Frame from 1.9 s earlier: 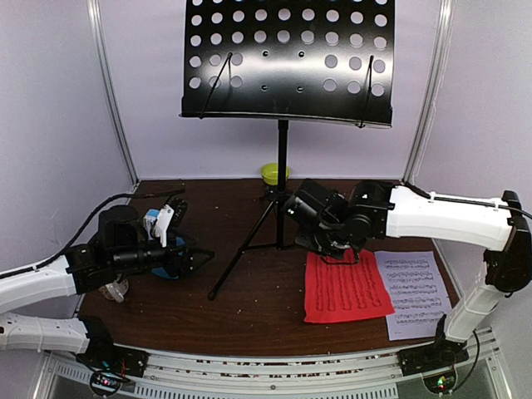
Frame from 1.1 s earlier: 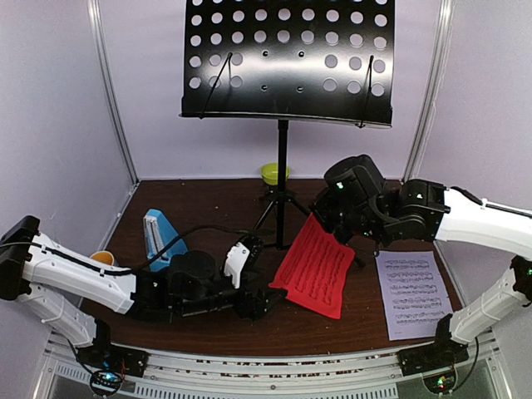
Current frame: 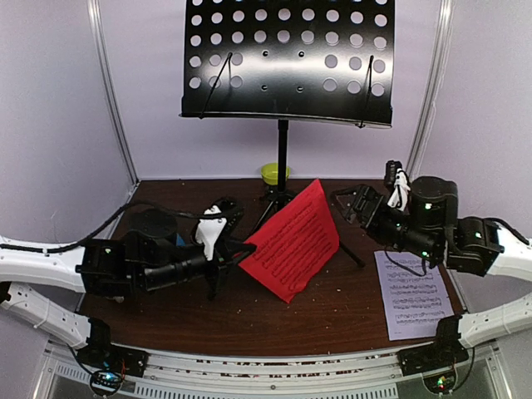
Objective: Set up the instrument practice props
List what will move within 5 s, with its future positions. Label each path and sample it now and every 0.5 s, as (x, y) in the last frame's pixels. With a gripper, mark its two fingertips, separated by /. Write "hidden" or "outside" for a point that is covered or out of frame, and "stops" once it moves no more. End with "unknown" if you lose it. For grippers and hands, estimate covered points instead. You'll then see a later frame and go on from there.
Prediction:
red sheet music: (292, 243) (297, 249) (300, 238) (297, 161) (303, 75) (303, 49) (303, 48) (303, 50) (303, 51) (290, 48) (268, 48)
robot's left gripper: (254, 247)/(254, 247) (242, 243)/(242, 243) (239, 216)/(239, 216) (198, 129)/(213, 149) (157, 56)/(178, 60) (205, 70)/(226, 76) (213, 71)/(230, 75) (221, 77)/(227, 78) (221, 76)/(222, 76) (226, 72)/(227, 72) (232, 73)/(233, 73)
robot's right gripper: (334, 194)/(358, 213) (338, 238)/(354, 208) (341, 223)/(341, 219) (354, 147)/(354, 147) (375, 17)/(375, 17) (362, 10)/(362, 10) (354, 4)/(354, 4) (357, 5)/(357, 5) (354, 10)/(354, 10) (334, 6)/(334, 6) (306, 11)/(306, 11)

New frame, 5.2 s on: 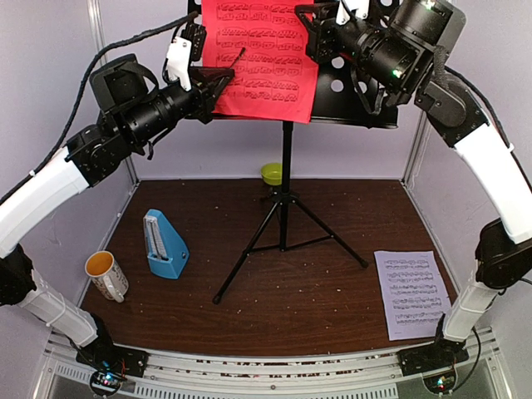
red sheet music: (261, 48) (250, 49) (240, 50) (242, 51) (239, 48) (238, 47) (237, 48) (236, 48) (231, 45) stops
robot's left gripper: (233, 73)/(234, 73) (234, 73)/(235, 74) (234, 73)/(235, 74) (235, 73)/(236, 74) (235, 73)/(236, 74) (235, 73)/(236, 73) (236, 73)/(237, 73) (239, 73)/(240, 74) (229, 64)/(246, 74) (197, 52)/(218, 62) (150, 44)/(166, 42)
robot's right gripper: (300, 9)/(300, 9) (284, 14)/(284, 14) (272, 17)/(274, 16) (273, 13)/(281, 10) (271, 7)/(271, 7) outside outside (263, 15)/(272, 7) (270, 9)/outside outside (314, 2)/outside

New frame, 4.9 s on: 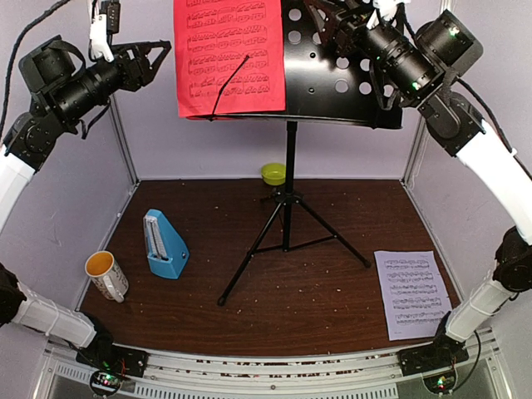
robot's left gripper: (154, 46)/(172, 46) (173, 49)/(184, 47) (177, 45)/(184, 44) (176, 41)/(182, 39) (172, 42)/(178, 39) (178, 40)/(182, 39) (175, 41)/(183, 37) (183, 35)/(190, 32) (185, 38)/(196, 36) (136, 42)/(157, 36) (139, 135)/(161, 135)
robot's right gripper: outside (328, 25)/(356, 17) (340, 25)/(367, 19) (339, 26)/(366, 20) (336, 32)/(363, 24) (337, 32)/(364, 24) (337, 32)/(363, 24) (336, 33)/(363, 25) (336, 33)/(363, 25) (372, 43)/(402, 44) (430, 142)/(457, 157)

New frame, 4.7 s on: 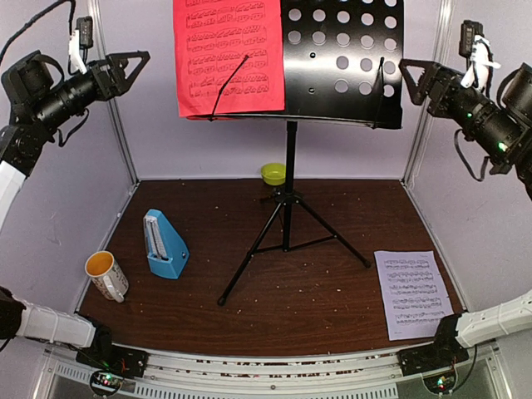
white sheet music: (413, 294) (413, 294) (412, 293) (402, 291) (380, 305) (378, 306) (374, 305) (365, 303) (360, 303) (355, 302) (351, 300)
robot's left gripper: (130, 61)/(151, 56) (144, 160)/(166, 165) (174, 211)/(196, 226) (186, 213)/(208, 230) (226, 232)/(246, 258) (281, 260)/(295, 293) (312, 296)/(315, 331) (336, 313)/(335, 347) (335, 313)/(334, 342) (336, 309)/(335, 332) (339, 324)/(339, 325)
robot's right gripper: (402, 62)/(431, 71) (409, 189)/(437, 203) (378, 268)/(405, 282) (361, 266)/(383, 285) (355, 233)/(370, 258) (386, 260)/(408, 279) (373, 276)/(395, 295) (367, 275)/(387, 295) (364, 278)/(384, 300) (361, 281)/(381, 301) (360, 283)/(381, 302)

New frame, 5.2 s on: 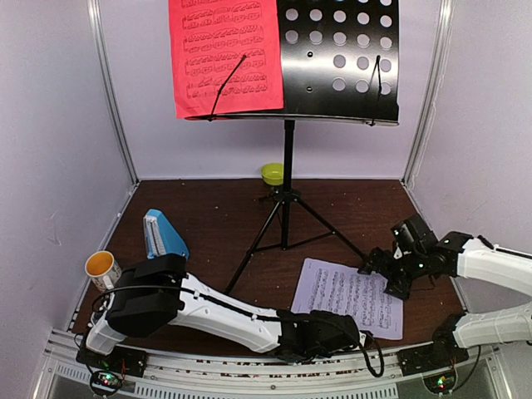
white sheet music: (348, 299) (337, 298) (314, 298) (309, 294) (315, 298) (328, 300) (337, 291) (345, 273) (348, 259) (340, 255) (284, 269)
robot's left gripper: (333, 324)/(333, 324) (323, 317)/(323, 317) (294, 303)/(294, 303) (282, 295)/(282, 296) (284, 300)/(284, 300) (279, 298)/(281, 308) (236, 271)/(259, 312) (221, 272)/(244, 300) (256, 256)/(273, 276) (278, 255)/(278, 255) (267, 273)/(267, 273)
robot's right gripper: (360, 270)/(385, 289) (377, 236)/(400, 254) (364, 254)/(382, 270) (356, 297)/(372, 320) (352, 296)/(359, 317) (359, 285)/(359, 285) (375, 254)/(375, 254) (384, 224)/(384, 224) (407, 212)/(407, 212) (410, 216)/(401, 211) (391, 237)/(390, 216)

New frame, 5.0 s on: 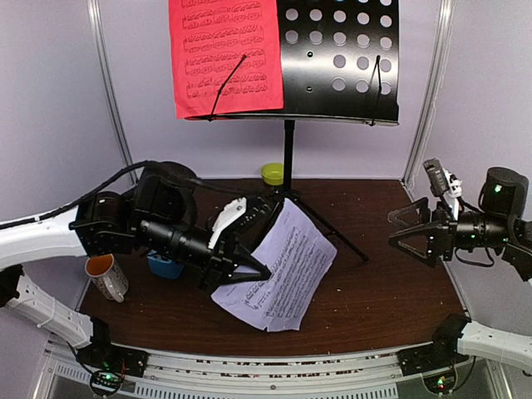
white sheet music: (279, 270) (290, 289) (304, 295) (315, 243) (339, 187) (350, 136) (344, 72) (292, 27) (298, 26) stops
robot's left gripper: (269, 275)/(269, 275) (278, 290)/(277, 291) (276, 282)/(276, 282) (235, 200)/(250, 239) (259, 189)/(272, 225) (297, 128)/(300, 135) (299, 52)/(299, 52) (251, 0)/(252, 0) (259, 2)/(259, 2) stops
robot's right gripper: (388, 240)/(387, 218) (351, 289)/(347, 248) (332, 276)/(332, 274) (356, 232)/(356, 232) (396, 171)/(396, 171) (412, 122)/(412, 122) (417, 55)/(422, 56) (389, 36)/(404, 46) (373, 62)/(384, 73) (375, 72)/(380, 78) (373, 71)/(373, 71)

